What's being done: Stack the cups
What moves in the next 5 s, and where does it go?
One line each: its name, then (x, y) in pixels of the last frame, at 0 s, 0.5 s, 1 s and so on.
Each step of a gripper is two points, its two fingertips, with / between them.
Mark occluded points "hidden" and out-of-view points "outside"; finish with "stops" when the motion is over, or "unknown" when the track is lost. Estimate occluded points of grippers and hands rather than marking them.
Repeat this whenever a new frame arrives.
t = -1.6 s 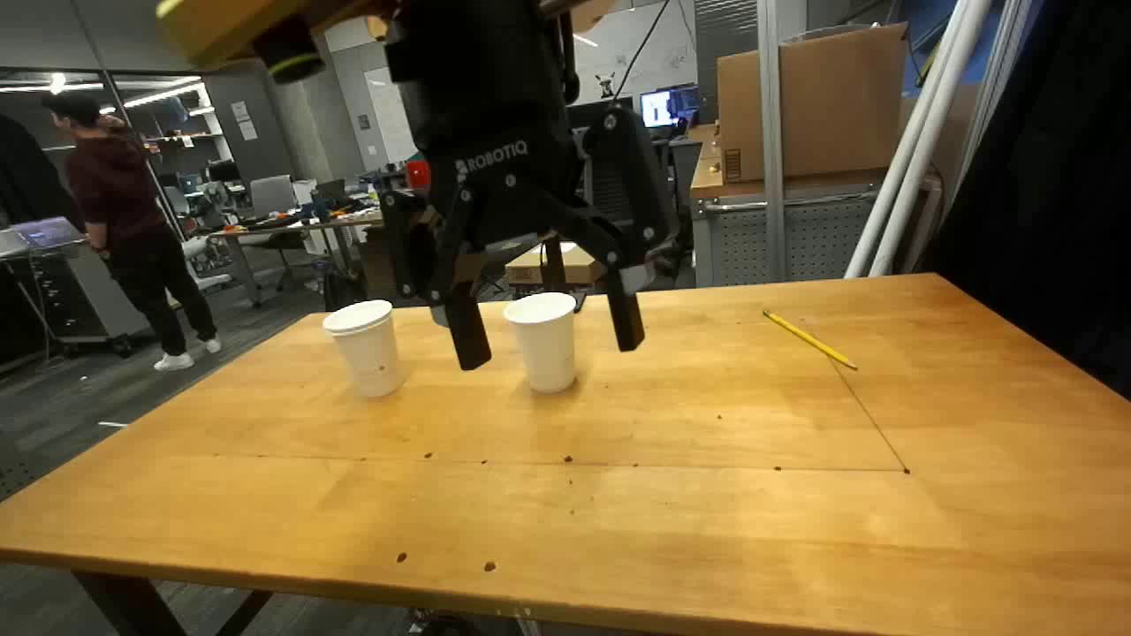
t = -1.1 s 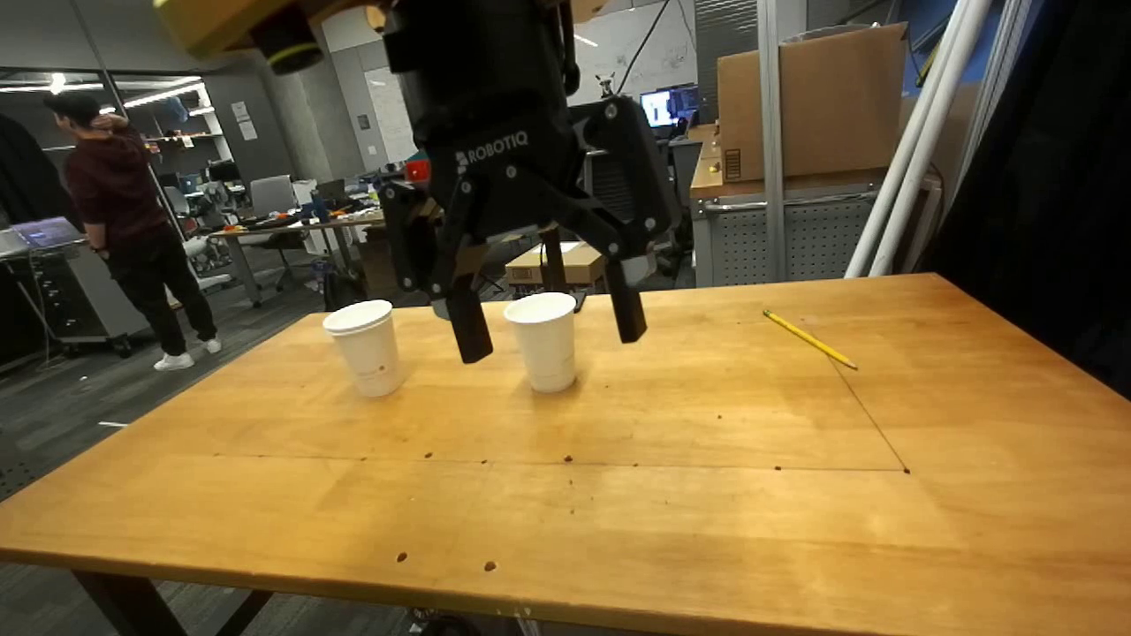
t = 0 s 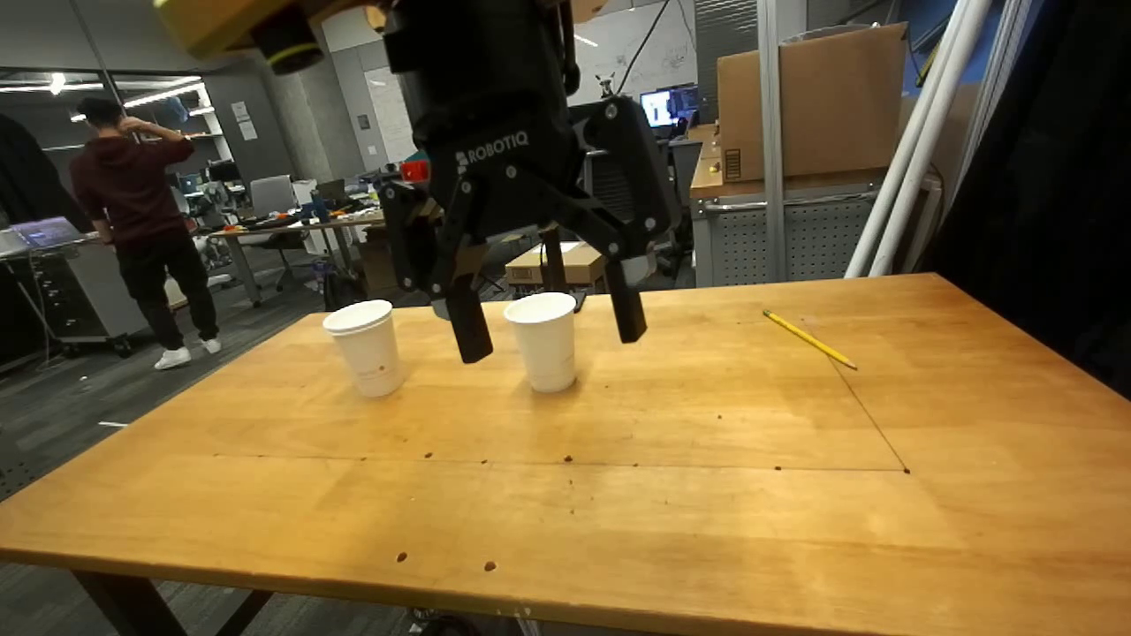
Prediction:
gripper: (633, 334)/(486, 358) (632, 337)/(485, 360) (614, 328)/(480, 353) (608, 305)/(491, 327) (581, 256)/(482, 276) (529, 237)/(442, 258) (483, 252)/(404, 272) (497, 282)/(429, 305) (537, 310)/(478, 334) (536, 342)/(499, 357) (528, 352)/(526, 352)

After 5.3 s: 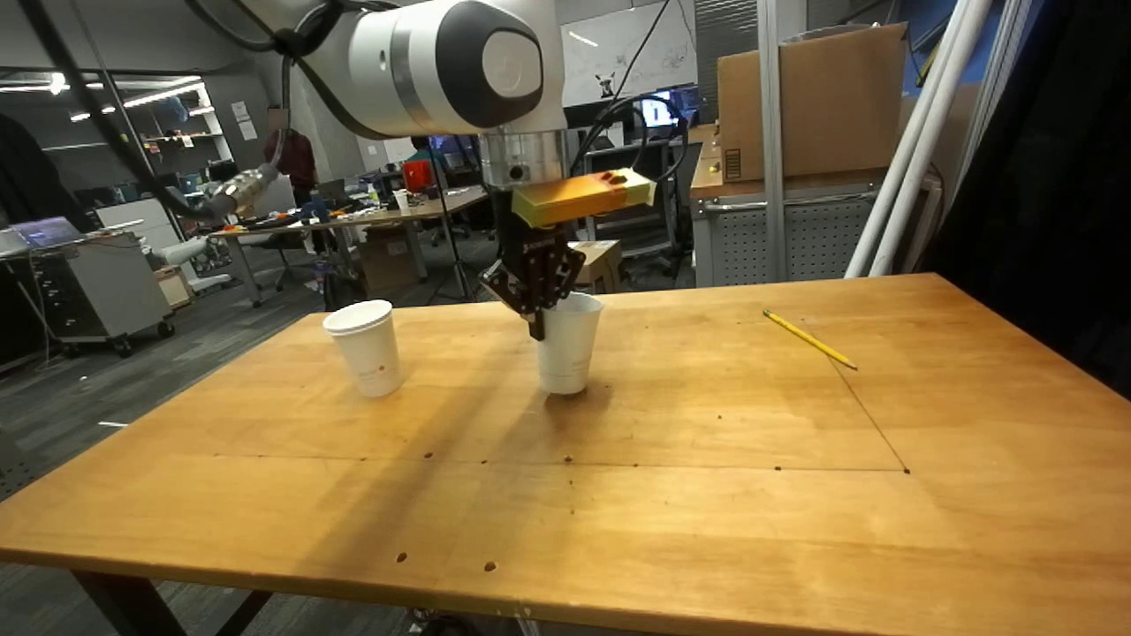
white paper cup: (565, 343) (571, 300) (515, 240) (430, 218) (347, 228) (302, 241) (306, 254) (320, 260) (347, 263) (363, 267) (352, 274)
gripper: (542, 340)/(542, 340) (551, 303)/(551, 303) (495, 236)/(495, 236) (389, 195)/(389, 195) (302, 216)/(302, 216) (261, 238)/(261, 238) (278, 253)/(278, 253) (288, 262)/(288, 262) (321, 262)/(321, 262) (343, 269)/(343, 269) (324, 274)/(324, 274)

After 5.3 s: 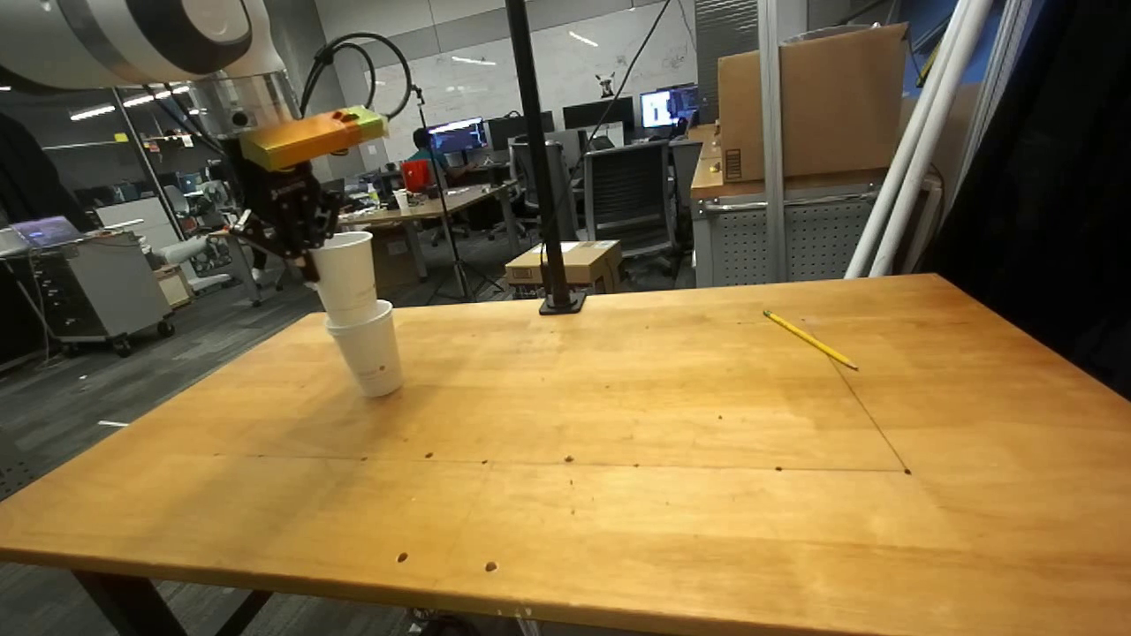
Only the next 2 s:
white paper cup: (345, 279) (356, 331) (360, 342) stops
gripper: (318, 279)/(318, 279) (318, 297)/(316, 298) (339, 298)/(302, 318) (368, 286)/(307, 316) (403, 250)/(329, 277)

